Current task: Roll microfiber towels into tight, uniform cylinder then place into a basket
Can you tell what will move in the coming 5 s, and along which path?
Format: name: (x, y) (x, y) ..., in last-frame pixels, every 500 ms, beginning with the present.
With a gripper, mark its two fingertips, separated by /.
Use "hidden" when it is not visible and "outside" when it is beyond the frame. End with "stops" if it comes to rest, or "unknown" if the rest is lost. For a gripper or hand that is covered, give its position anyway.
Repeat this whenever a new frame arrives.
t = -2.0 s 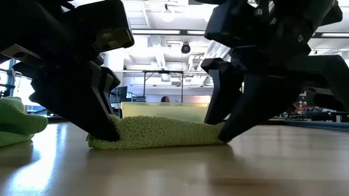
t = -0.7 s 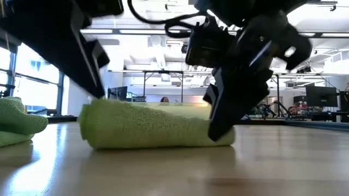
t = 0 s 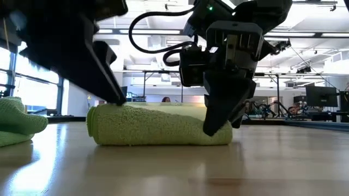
rolled light green towel: (159, 126) (158, 132) (159, 129) (159, 129) (158, 129) (157, 130) (155, 131) (155, 127) (160, 125) (164, 127) (169, 131)
robot's left gripper: (125, 95)/(118, 92) (119, 125)/(111, 129) (118, 135)/(110, 139) (118, 135)/(110, 140) (119, 135)/(112, 139) (121, 134)/(115, 139) (121, 133)/(114, 137) (110, 113)/(100, 112) (118, 66)/(99, 63) (137, 95)/(126, 96) (130, 136)/(120, 142)
robot's right gripper: (207, 138)/(207, 139) (205, 132)/(203, 136) (217, 66)/(201, 77) (214, 119)/(200, 110) (216, 123)/(203, 115) (216, 98)/(205, 96) (208, 143)/(200, 135) (211, 145)/(210, 144) (230, 145)/(229, 146) (223, 138)/(223, 140) (223, 135)/(222, 139)

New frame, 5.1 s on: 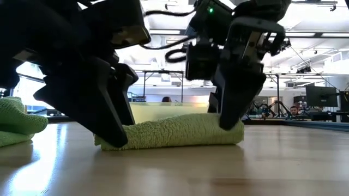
rolled light green towel: (170, 132) (170, 132) (170, 132) (159, 133) (157, 122) (167, 120) (169, 126) (169, 135) (168, 135) (167, 135) (166, 131)
robot's left gripper: (128, 139)/(117, 145) (124, 147)/(117, 148) (126, 147)/(120, 147) (128, 127)/(123, 120) (128, 71)/(119, 55) (137, 72)/(128, 65) (146, 92)/(141, 87) (130, 135)/(123, 135) (128, 139)/(121, 140) (131, 140)/(125, 140) (120, 96)/(106, 85)
robot's right gripper: (223, 128)/(221, 134) (238, 85)/(222, 89) (226, 122)/(211, 112) (211, 132)/(201, 123) (218, 151)/(215, 149) (230, 139)/(229, 140) (225, 137)/(225, 138) (235, 131)/(229, 137) (253, 82)/(231, 90) (216, 122)/(201, 113) (201, 144)/(193, 136)

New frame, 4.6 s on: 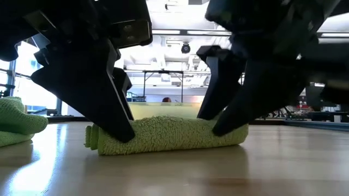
rolled light green towel: (167, 135) (166, 130) (166, 124) (166, 123) (167, 130) (167, 133) (166, 134) (165, 134) (168, 115) (174, 70) (175, 84)
robot's left gripper: (130, 140)/(124, 140) (120, 88)/(106, 75) (133, 76)/(125, 69) (144, 105)/(138, 106) (136, 135)/(129, 141) (135, 136)/(127, 142) (133, 138)/(127, 143) (117, 117)/(108, 119) (93, 63)/(85, 54) outside outside
robot's right gripper: (212, 131)/(198, 120) (201, 144)/(194, 139) (212, 146)/(211, 147) (207, 143)/(206, 145) (225, 113)/(214, 119) (186, 85)/(174, 86) (177, 143)/(167, 135) (188, 165)/(183, 160) (188, 148)/(187, 148) (178, 47)/(178, 47) (175, 84)/(175, 84)

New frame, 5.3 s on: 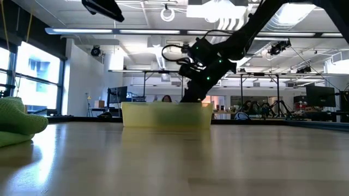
green microfiber towel: (15, 122) (15, 122) (15, 122) (15, 122) (15, 122) (18, 123) (45, 129) (89, 139) (98, 142) (99, 142) (119, 144)
robot's left gripper: (124, 13)/(122, 7) (125, 30)/(124, 27) (119, 35)/(119, 32) (113, 39)/(112, 37) (56, 62)/(51, 54) outside (45, 130)/(29, 134) (167, 107)/(170, 107) (111, 59)/(99, 42) (18, 113)/outside (100, 133)/(89, 137)
robot's right gripper: (176, 108)/(176, 108) (178, 113)/(178, 113) (172, 108)/(174, 108) (181, 91)/(182, 93) (196, 44)/(191, 55) (318, 37)/(285, 60) outside/(317, 72) (317, 17)/(270, 48) outside/(251, 34) outside/(248, 31) outside/(241, 23)

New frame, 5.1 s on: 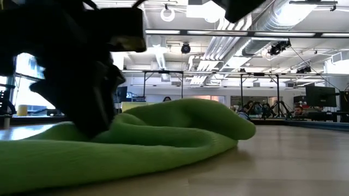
green microfiber towel: (124, 145) (131, 140) (131, 140) (131, 140) (131, 140) (131, 140) (134, 137) (148, 120) (160, 98) (181, 82) (190, 77)
robot's left gripper: (116, 131)/(108, 135) (88, 85)/(71, 75) (64, 8)/outside (113, 26)/(109, 16) (105, 27)/(99, 16) (104, 28)/(99, 19) (109, 28)/(103, 21) (143, 5)/outside outside outside outside
robot's right gripper: outside/(234, 14) outside outside (205, 84)/(201, 87) (194, 111)/(190, 111) (189, 120)/(189, 120) (186, 88)/(186, 88) (190, 10)/(190, 10) outside outside outside

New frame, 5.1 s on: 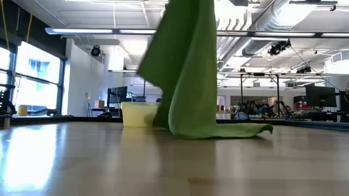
green microfiber towel: (191, 76) (190, 78) (190, 78) (189, 78) (189, 78) (181, 82) (145, 97) (125, 109) (124, 113) stops
robot's left gripper: outside outside (169, 2)/outside (161, 63)/(163, 66) (153, 85)/(155, 87) (141, 87)/(141, 87) (46, 71)/(46, 71) (46, 83)/(46, 83) (43, 84)/(43, 84) (42, 87)/(42, 87) (46, 86)/(46, 86)
robot's right gripper: outside outside outside outside outside outside (149, 36)/(149, 36) (166, 85)/(166, 88) (205, 67)/(191, 64) (185, 110)/(180, 106) (185, 120)/(184, 119)

